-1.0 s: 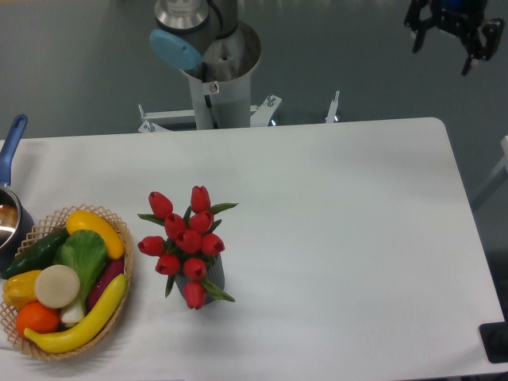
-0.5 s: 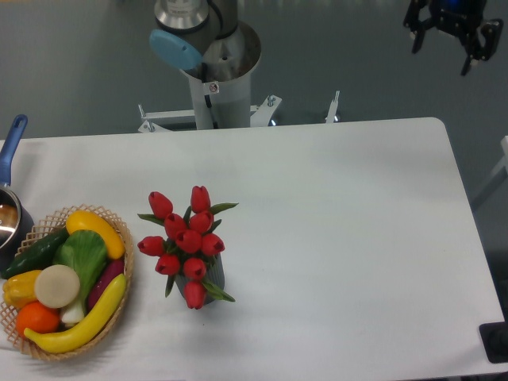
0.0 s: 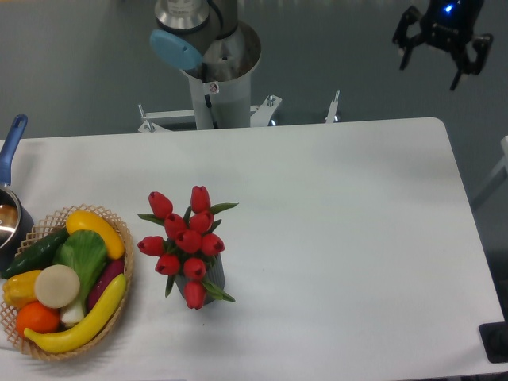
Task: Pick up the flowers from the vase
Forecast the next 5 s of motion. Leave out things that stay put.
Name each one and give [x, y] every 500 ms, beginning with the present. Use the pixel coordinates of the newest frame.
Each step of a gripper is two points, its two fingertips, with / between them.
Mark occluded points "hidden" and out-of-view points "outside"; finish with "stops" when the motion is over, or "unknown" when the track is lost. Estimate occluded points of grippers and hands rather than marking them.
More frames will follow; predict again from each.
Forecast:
gripper: [451, 87]/[404, 69] [420, 116]/[374, 97] [379, 148]/[335, 124] [340, 168]/[299, 139] [277, 190]/[240, 155] [257, 222]/[221, 185] [240, 248]/[207, 210] [222, 254]/[192, 215] [212, 261]/[183, 221] [207, 265]/[179, 225] [196, 260]/[182, 240]

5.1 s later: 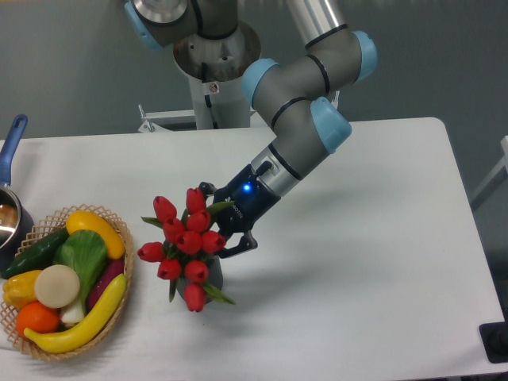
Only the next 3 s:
red tulip bouquet: [187, 247] [188, 242] [184, 223] [180, 198] [181, 179] [189, 156] [340, 141]
gripper: [197, 261]/[182, 240] [197, 258]/[184, 240] [189, 239]/[174, 221] [186, 218]/[169, 199] [189, 205]/[168, 186] [191, 190]/[168, 171] [328, 171]/[299, 158]

